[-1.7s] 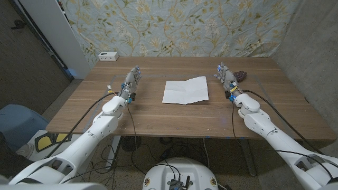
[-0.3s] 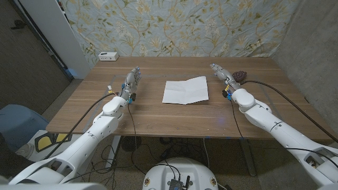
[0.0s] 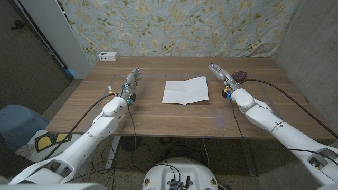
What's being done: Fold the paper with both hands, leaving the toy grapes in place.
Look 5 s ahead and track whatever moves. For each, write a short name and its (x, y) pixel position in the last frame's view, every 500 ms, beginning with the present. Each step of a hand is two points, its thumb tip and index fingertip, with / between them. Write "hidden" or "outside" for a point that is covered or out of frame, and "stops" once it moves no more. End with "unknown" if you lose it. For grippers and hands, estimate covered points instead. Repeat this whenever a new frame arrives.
left robot hand: (136, 71)/(138, 68) (137, 72)/(139, 68) (137, 72)/(140, 69) (139, 72)/(141, 69) (139, 72)/(142, 69) (139, 72)/(142, 69) (139, 73)/(142, 69) (140, 73)/(143, 70) (142, 73)/(145, 70) (144, 73)/(147, 71) (148, 73)/(152, 72)
right robot hand: (213, 74)/(209, 66) (208, 72)/(208, 66) (204, 72)/(207, 68) (201, 74)/(205, 69) (197, 77)/(201, 71) (195, 80)/(198, 73) (194, 83)/(196, 76) (195, 88)/(197, 80) (196, 91)/(197, 82) (197, 94)/(197, 85) (197, 95)/(197, 86)

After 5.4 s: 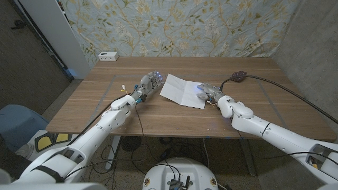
white paper sheet: (184, 92) (184, 92) (185, 92) (188, 92) (189, 92) (189, 92) (190, 93) (192, 94) (193, 94) (196, 94) (198, 94)
left robot hand: (153, 72)/(158, 72) (157, 70)/(162, 73) (159, 70)/(165, 73) (164, 70)/(172, 73) (170, 72)/(177, 73) (173, 73)/(180, 74) (175, 75)/(183, 76) (177, 75)/(185, 77) (180, 75)/(187, 78) (183, 77)/(191, 80) (186, 79)/(194, 83)

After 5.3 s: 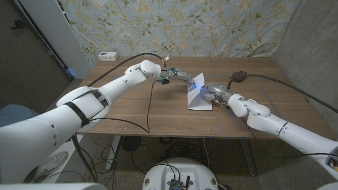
left robot hand: (188, 80)/(195, 85) (191, 82)/(197, 88) (192, 84)/(198, 89) (193, 84)/(199, 90) (194, 85)/(199, 91) (194, 85)/(199, 91) (194, 86)/(199, 92) (192, 88)/(198, 89) (190, 91)/(197, 85) (188, 93)/(196, 81) (185, 100)/(197, 83)
right robot hand: (203, 96)/(202, 87) (205, 94)/(205, 86) (209, 87)/(209, 78) (216, 80)/(216, 71) (213, 81)/(212, 73) (208, 85)/(206, 80) (206, 92)/(203, 85) (205, 92)/(202, 86) stops

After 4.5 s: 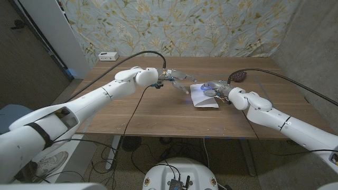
left robot hand: (188, 93)/(196, 81) (185, 100)/(197, 83) (187, 105)/(201, 89) (190, 105)/(203, 90) (192, 100)/(203, 91) (195, 97)/(202, 91) (198, 94)/(200, 91) (196, 93)/(198, 90) (195, 92)/(196, 88) stops
right robot hand: (204, 93)/(201, 88) (204, 93)/(202, 88) (205, 93)/(202, 89) (205, 93)/(203, 89) (205, 93)/(203, 89) (205, 93)/(203, 89) (206, 90)/(204, 85) (210, 85)/(206, 81) (211, 82)/(208, 77) (211, 80)/(210, 73) (212, 78)/(211, 71)

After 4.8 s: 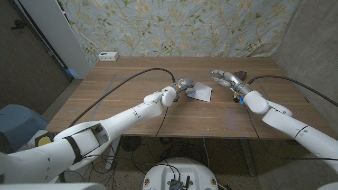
left robot hand: (194, 92)/(194, 86) (193, 93)/(195, 87) (193, 96)/(198, 86) (194, 102)/(202, 84) (194, 103)/(202, 87) (194, 103)/(201, 90) (195, 101)/(200, 91) (195, 100)/(200, 92) (196, 98)/(200, 92) (197, 96)/(200, 91) (198, 94)/(200, 91)
right robot hand: (212, 78)/(211, 71) (212, 78)/(211, 72) (212, 78)/(211, 72) (212, 78)/(211, 72) (211, 78)/(211, 72) (211, 79)/(210, 74) (209, 83)/(209, 79) (208, 87)/(207, 85) (207, 90)/(205, 88) (206, 92)/(204, 90) (205, 93)/(204, 92)

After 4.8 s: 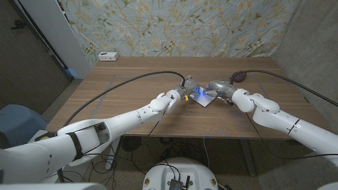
left robot hand: (198, 94)/(200, 91) (199, 94)/(201, 91) (200, 93)/(202, 91) (201, 95)/(203, 93) (202, 97)/(202, 100) (203, 97)/(202, 100) (201, 95)/(201, 98) (200, 94)/(202, 93) (199, 94)/(199, 95) (197, 96)/(195, 98) (197, 96)/(195, 98)

